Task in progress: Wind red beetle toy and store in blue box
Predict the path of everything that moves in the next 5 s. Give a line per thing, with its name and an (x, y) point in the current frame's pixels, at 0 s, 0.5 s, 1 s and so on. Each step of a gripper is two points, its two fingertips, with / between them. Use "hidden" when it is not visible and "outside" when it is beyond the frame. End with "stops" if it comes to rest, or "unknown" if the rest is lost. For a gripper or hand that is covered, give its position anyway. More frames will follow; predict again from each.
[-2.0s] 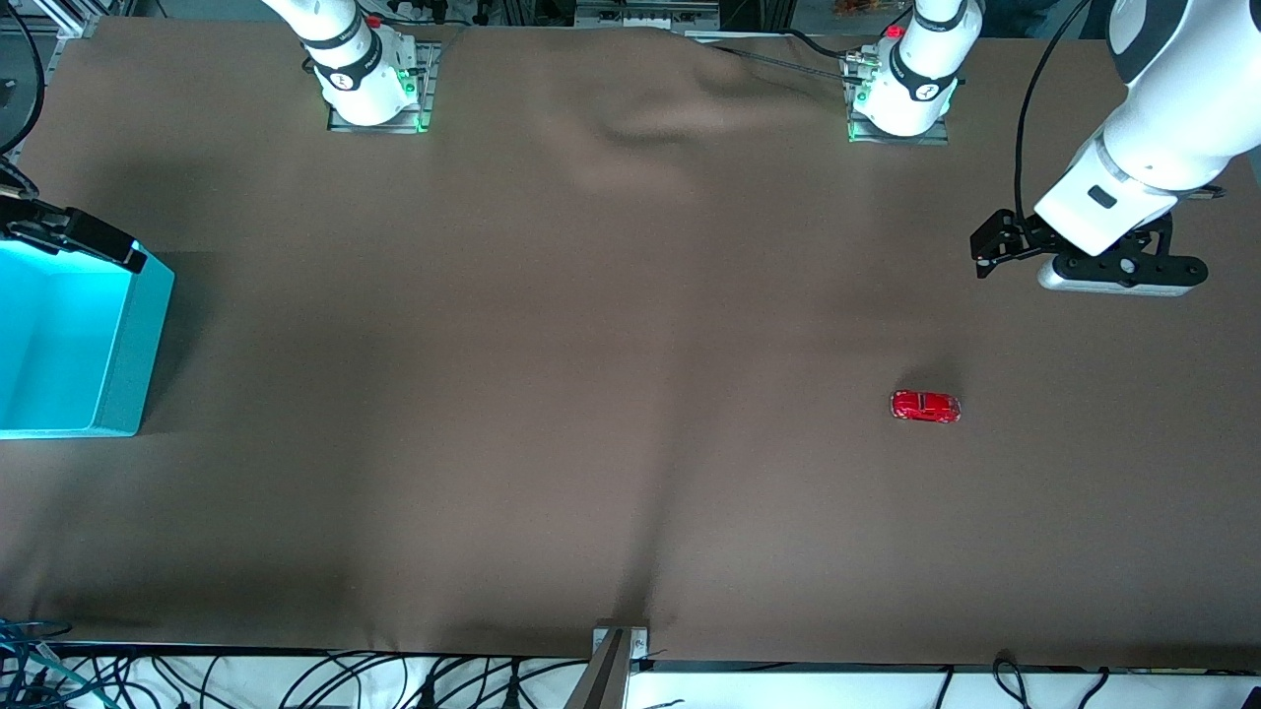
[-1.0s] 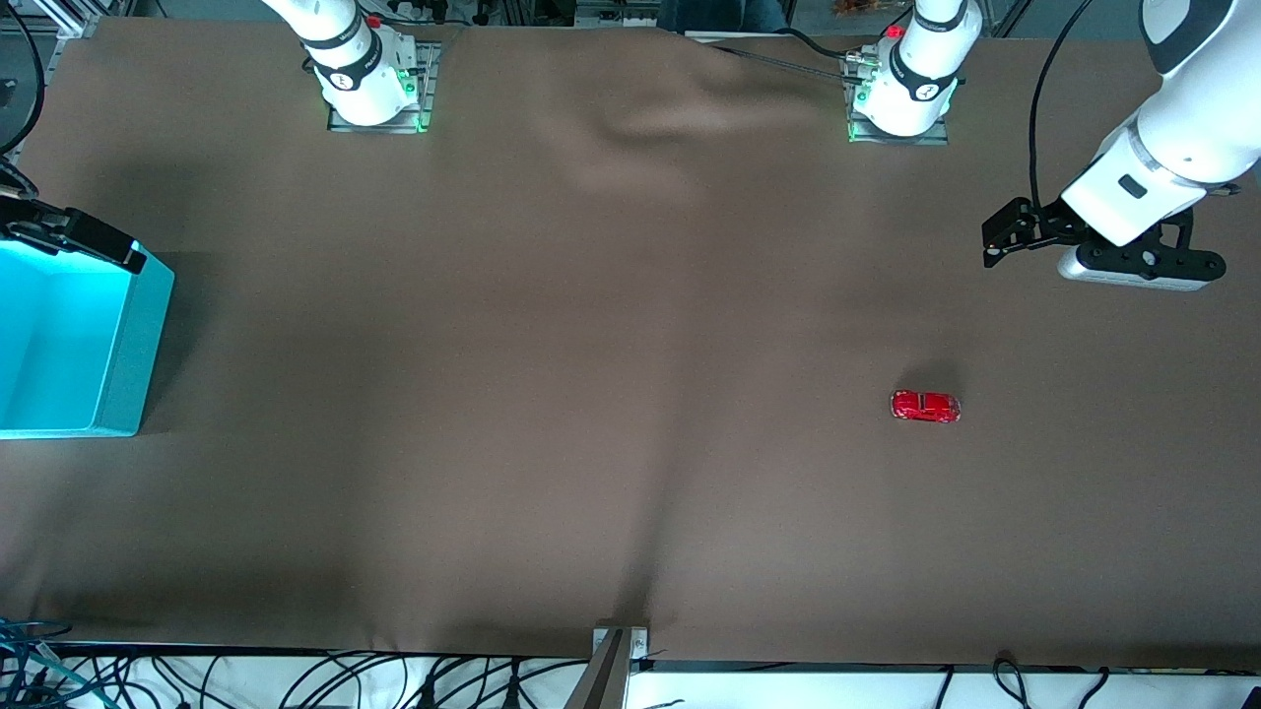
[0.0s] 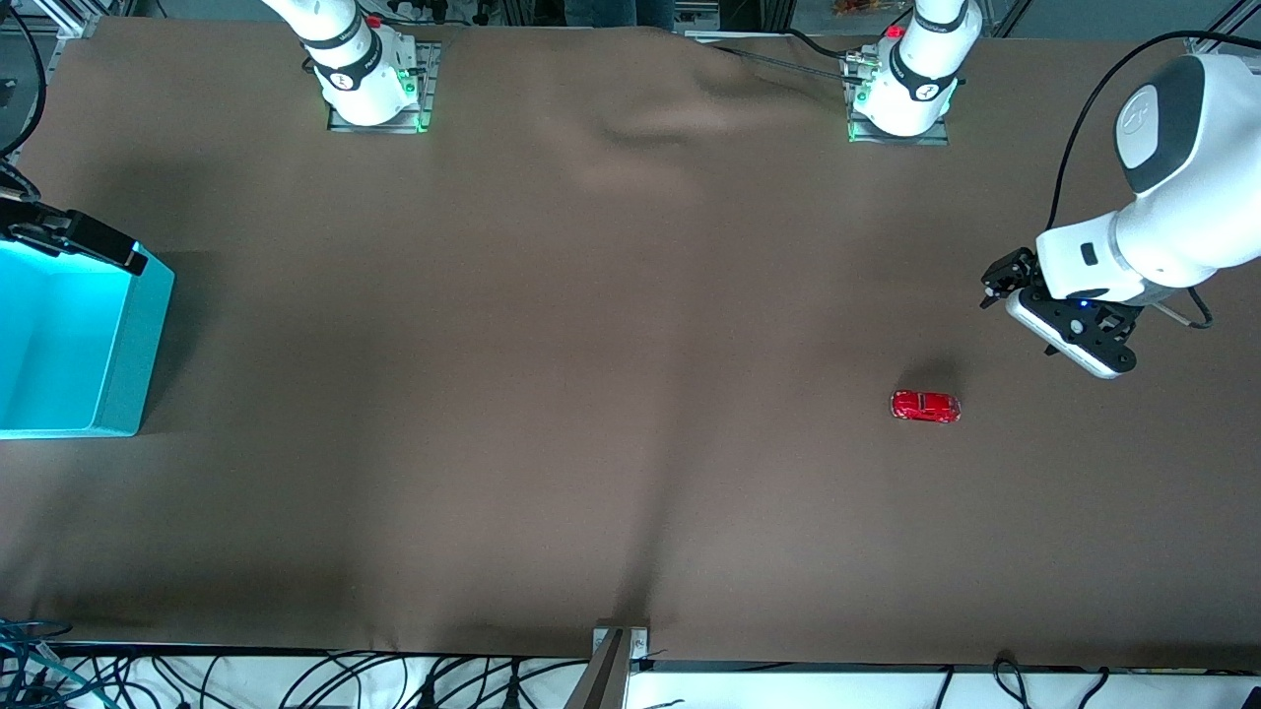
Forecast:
red beetle toy car: (926, 406) (926, 406) (926, 406) (926, 406) (926, 406) (925, 408) (924, 410) (938, 410) (984, 414) (1024, 417) (1038, 418)
robot's left gripper: (988, 303)/(1047, 345) (1000, 330)/(1041, 384) (974, 353)/(996, 410) (946, 376)/(957, 427) (937, 385)/(944, 434) (924, 399)/(926, 423) (924, 399)/(926, 423) (937, 400)/(939, 423) (991, 404)/(994, 427) (1026, 407)/(1029, 430) (1040, 408)/(1044, 431)

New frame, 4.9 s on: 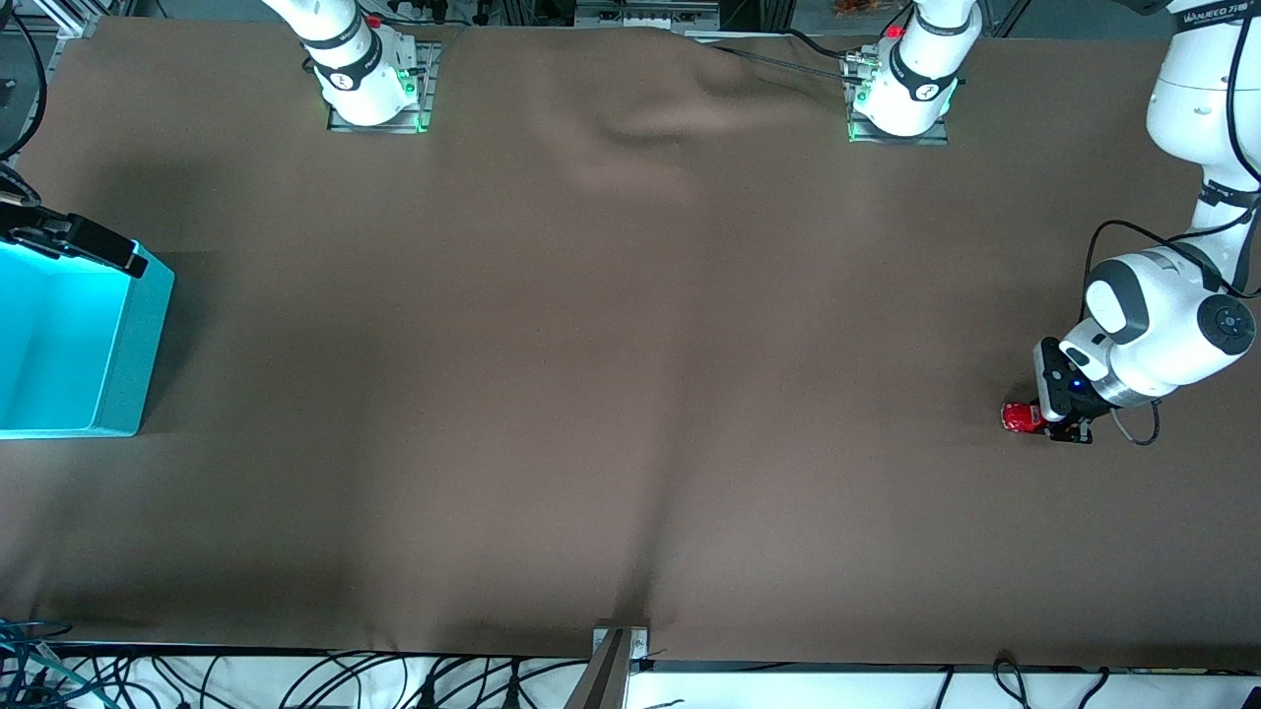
red beetle toy car: (1034, 418) (1056, 418) (1062, 418) (1064, 414) (924, 409) (646, 364) (362, 323) (206, 299) stops
robot's left gripper: (1036, 408)/(1039, 431) (1056, 408)/(1061, 432) (1062, 408)/(1066, 431) (1060, 396)/(1065, 430) (1068, 390)/(1075, 438) (1068, 391)/(1076, 438) (1068, 391)/(1076, 438) (1068, 391)/(1076, 438) (1085, 395)/(1095, 444) (1097, 382)/(1117, 435) (1089, 365)/(1128, 417)
robot's right gripper: (64, 251)/(138, 269) (64, 251)/(138, 269) (64, 251)/(138, 269) (64, 251)/(138, 269) (64, 251)/(138, 269) (64, 251)/(139, 269) (65, 252)/(140, 269) (71, 252)/(146, 268) (69, 259)/(143, 275) (45, 275)/(118, 278) (58, 302)/(118, 268)

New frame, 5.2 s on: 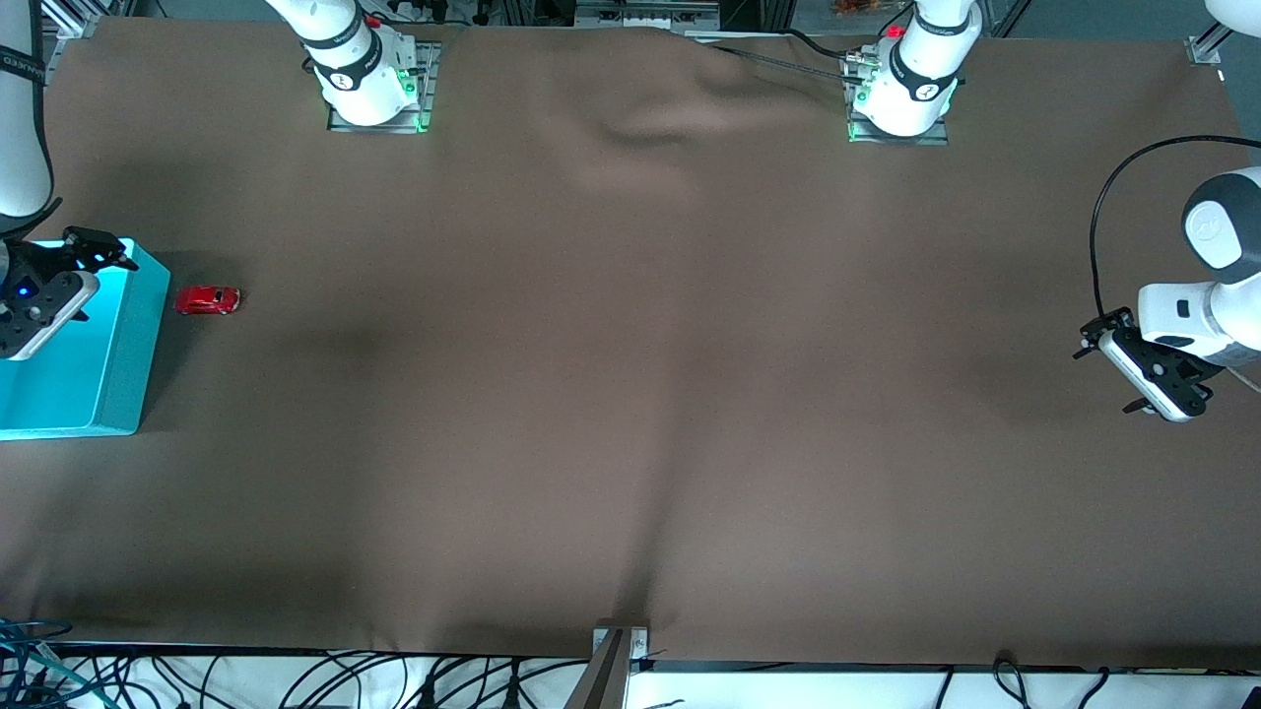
red beetle toy car: (209, 299) (209, 299) (209, 299) (208, 300) (205, 303) (167, 310) (92, 319) (58, 321) (59, 311) (68, 312) (77, 319)
robot's left gripper: (1080, 357)/(1126, 405) (1050, 328)/(1110, 366) (1009, 273)/(1079, 292) (1004, 229)/(1082, 240) (1023, 223)/(1104, 233) (1032, 224)/(1113, 234) (1026, 229)/(1107, 239) (1032, 229)/(1113, 238) stops
robot's right gripper: (84, 313)/(130, 267) (140, 316)/(166, 266) (175, 317)/(194, 271) (191, 322)/(208, 278) (202, 315)/(209, 294) (174, 322)/(180, 297) (71, 340)/(81, 311) (56, 337)/(65, 311) (54, 322)/(62, 298) (69, 325)/(78, 302) (66, 330)/(77, 300)

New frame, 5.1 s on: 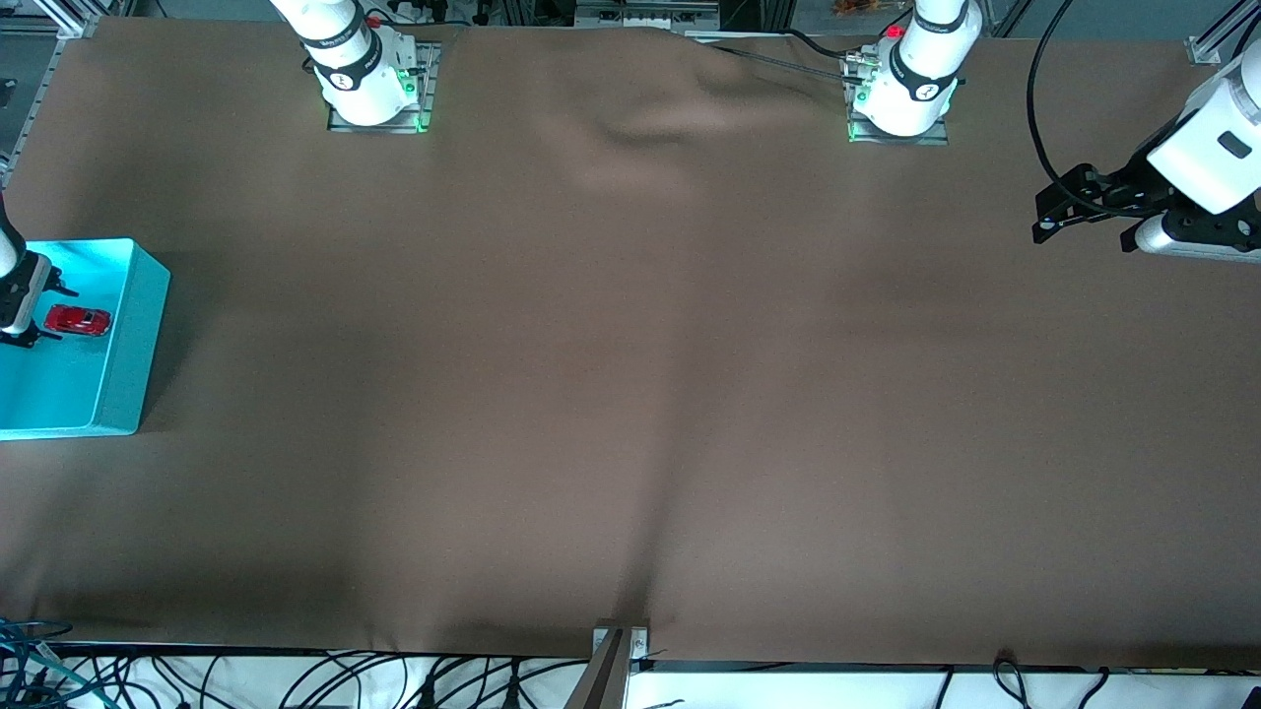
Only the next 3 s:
robot's right gripper: (57, 336)/(72, 298) (27, 355)/(42, 302) outside/(22, 262) outside/(57, 250) (46, 267)/(122, 266) (35, 262)/(115, 267) (36, 263)/(117, 272)

